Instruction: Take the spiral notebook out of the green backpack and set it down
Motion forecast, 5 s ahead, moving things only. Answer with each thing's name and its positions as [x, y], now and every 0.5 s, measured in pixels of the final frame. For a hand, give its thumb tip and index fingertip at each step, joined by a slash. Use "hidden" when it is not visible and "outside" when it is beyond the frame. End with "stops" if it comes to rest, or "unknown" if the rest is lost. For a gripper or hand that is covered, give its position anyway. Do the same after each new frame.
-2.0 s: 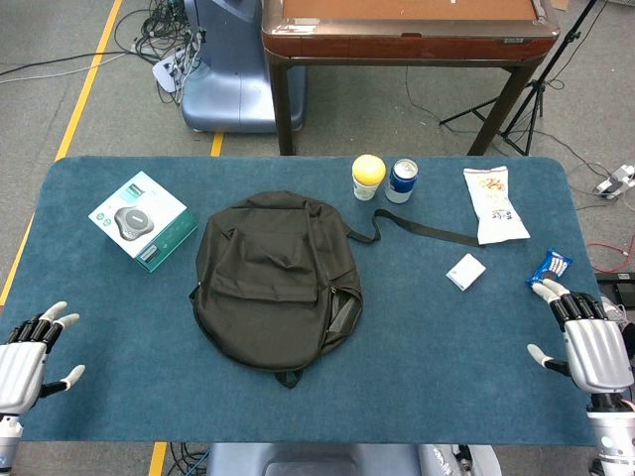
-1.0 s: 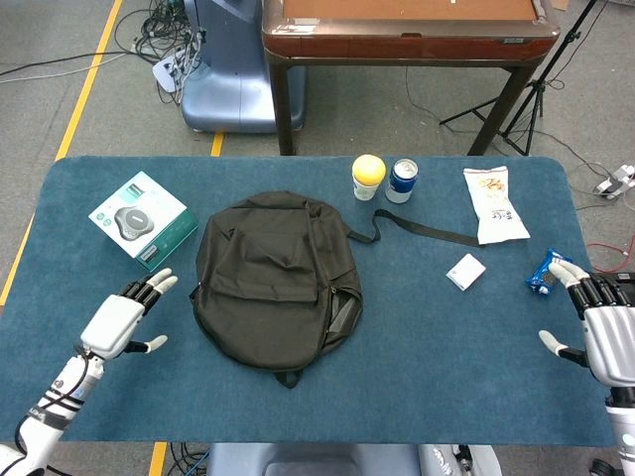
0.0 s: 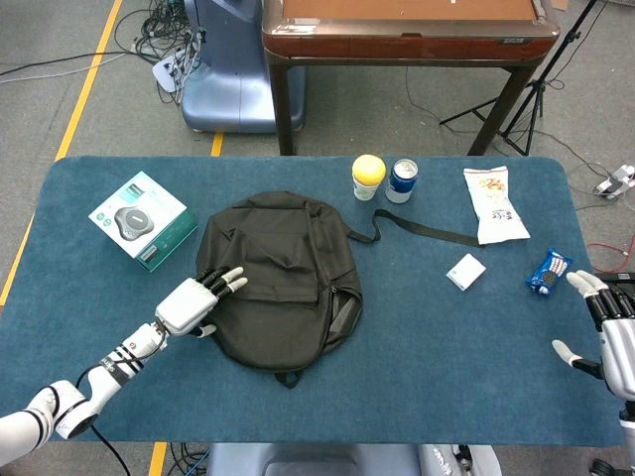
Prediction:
left robot hand: [214, 327]/[246, 281] [224, 316]/[243, 292] [218, 312]/[234, 290] [214, 298]/[228, 273] [215, 278]/[225, 248] [217, 269]/[223, 238] [217, 267]/[221, 236] [216, 268]/[220, 238] [216, 271]/[219, 240] stops
right robot hand: [554, 342]/[568, 275] [560, 345]/[577, 279] [552, 348]/[564, 281] [495, 369]/[484, 306] [430, 389]/[401, 332] [386, 387]/[348, 336] [350, 369]/[313, 325] [326, 352]/[291, 312] [319, 347]/[285, 309] [317, 345]/[284, 308] [310, 340]/[277, 307]

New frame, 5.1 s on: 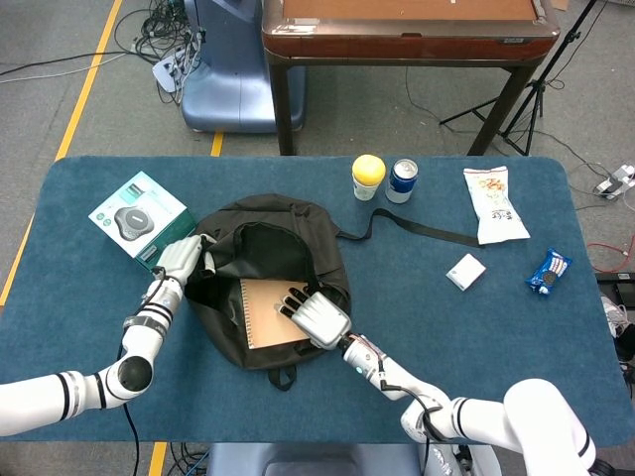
tan spiral notebook: [279, 306] [272, 300] [269, 295] [269, 294] [274, 302] [286, 323] [328, 308] [364, 311] [373, 322] [371, 310] [350, 274]
left robot hand: [211, 273]/[214, 241] [211, 273]/[214, 241] [211, 270]/[214, 239] [208, 266]/[210, 235] [206, 265]/[207, 233] [206, 272]/[209, 239] [207, 285]/[215, 251] [219, 290]/[220, 237] [205, 288]/[203, 230] [199, 294]/[196, 236] [196, 292]/[192, 234]
right robot hand: [309, 339]/[276, 307] [300, 334]/[271, 307] [295, 327]/[273, 306] [295, 323]/[276, 302] [298, 322]/[282, 303] [307, 326]/[297, 312] [364, 313]/[359, 300] [399, 309]/[394, 295] [400, 316]/[392, 303] [394, 304]/[379, 274] [388, 276]/[375, 218]

